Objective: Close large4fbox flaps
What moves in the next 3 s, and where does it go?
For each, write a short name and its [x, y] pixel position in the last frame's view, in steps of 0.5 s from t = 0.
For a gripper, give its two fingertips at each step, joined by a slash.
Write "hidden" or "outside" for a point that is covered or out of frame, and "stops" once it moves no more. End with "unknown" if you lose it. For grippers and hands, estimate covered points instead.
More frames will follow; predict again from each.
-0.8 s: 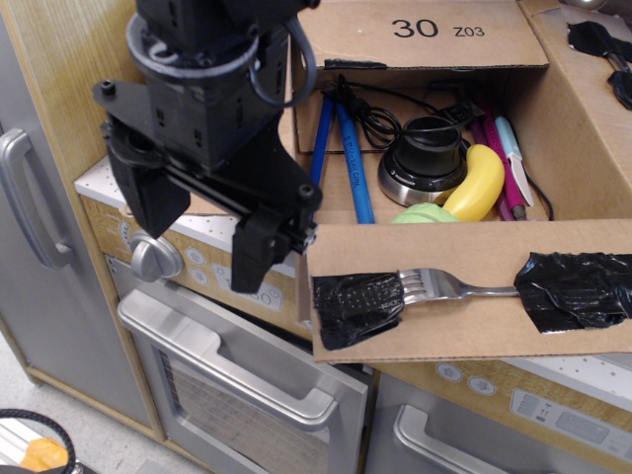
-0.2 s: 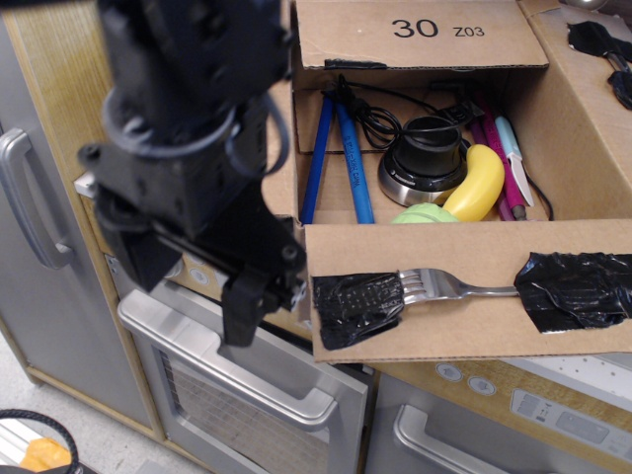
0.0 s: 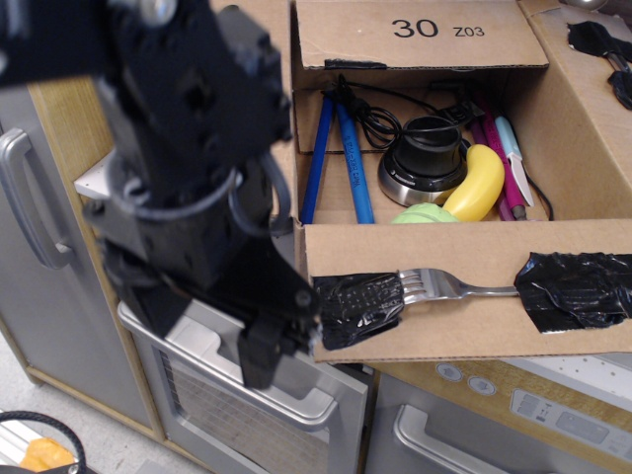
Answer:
cardboard box flap with taped fork: [482, 289] [482, 289] [483, 281] [484, 239] [482, 196] [480, 157] [479, 133]
black robot gripper: [162, 334]/[257, 386] [211, 395]/[305, 443] [242, 366]/[335, 417] [259, 282]/[350, 339] [259, 203]/[341, 258] [255, 130]/[327, 183] [253, 86]/[319, 137]

